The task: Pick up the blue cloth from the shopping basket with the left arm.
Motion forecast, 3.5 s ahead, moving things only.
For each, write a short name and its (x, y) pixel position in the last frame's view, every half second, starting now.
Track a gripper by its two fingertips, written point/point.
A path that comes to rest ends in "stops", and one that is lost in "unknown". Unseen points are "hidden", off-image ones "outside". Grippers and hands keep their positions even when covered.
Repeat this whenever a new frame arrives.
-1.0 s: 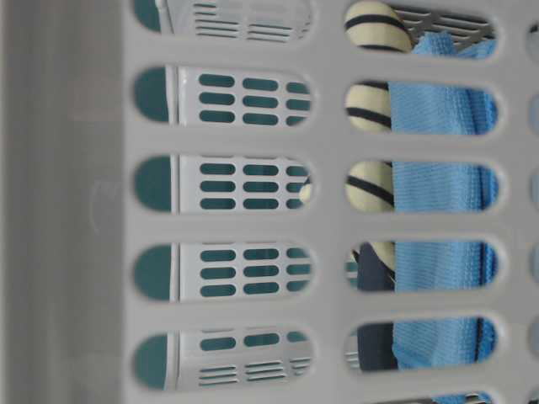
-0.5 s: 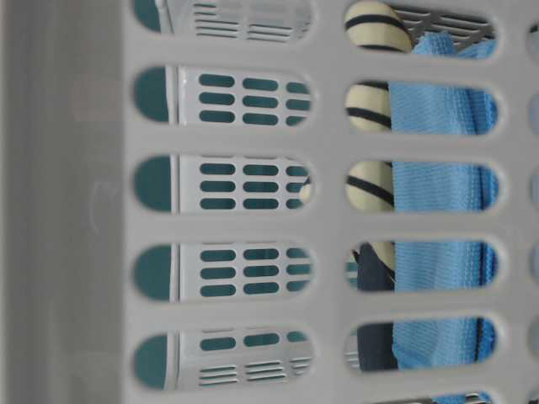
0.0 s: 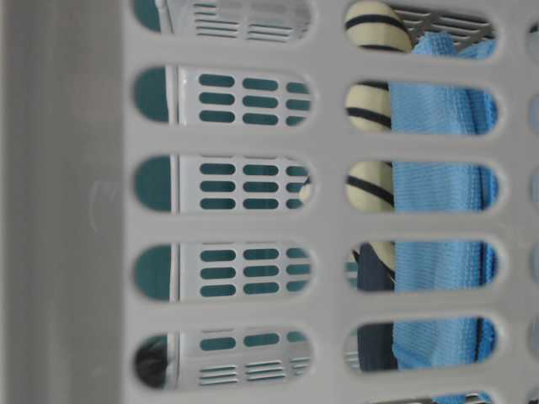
blue cloth: (444, 221) (444, 221) (447, 225) (440, 242) (153, 232) (105, 261) stops
black robot gripper: (139, 320)/(171, 360) (283, 200)/(325, 231) (484, 205)/(492, 242) (472, 224)/(477, 236) (95, 227)/(99, 237) (38, 252)/(42, 263) stops

